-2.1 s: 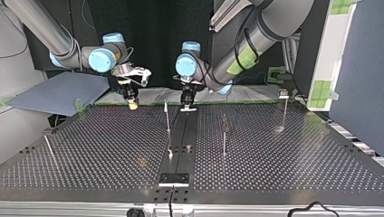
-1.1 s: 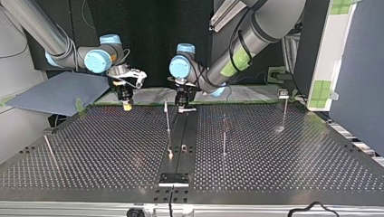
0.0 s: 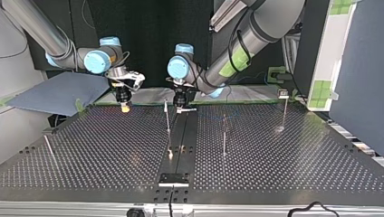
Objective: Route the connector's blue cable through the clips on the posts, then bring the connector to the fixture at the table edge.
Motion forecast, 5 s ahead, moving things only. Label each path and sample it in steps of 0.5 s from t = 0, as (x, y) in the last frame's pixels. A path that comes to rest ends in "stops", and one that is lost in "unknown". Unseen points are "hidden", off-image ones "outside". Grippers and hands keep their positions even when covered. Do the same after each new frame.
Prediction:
robot's left gripper: (180, 112) (181, 113) (183, 113) (182, 112) (183, 111) (177, 106) (178, 100) (175, 94) (171, 91) (171, 88) (173, 86)

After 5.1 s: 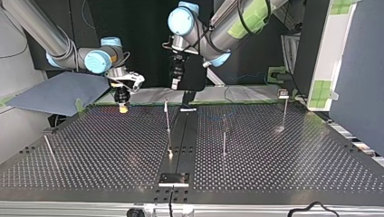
robot's left gripper: (175, 86) (184, 81) (190, 74) (200, 68) (205, 57) (212, 48) stops

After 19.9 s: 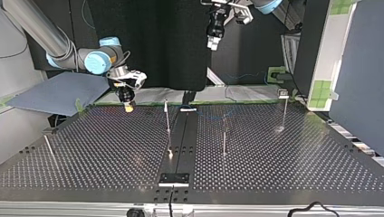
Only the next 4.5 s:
thin blue cable with connector: (202, 110) (202, 110) (202, 110) (203, 110) (203, 110) (204, 110) (203, 110) (199, 110) (190, 107) (180, 105)
robot's left gripper: (212, 48) (212, 48) (212, 48) (212, 48) (213, 49) (216, 54) stops
robot's right gripper: (130, 107) (130, 107) (130, 107) (131, 107) (132, 106) (144, 96) (142, 98) (123, 109) (107, 111) (88, 121)

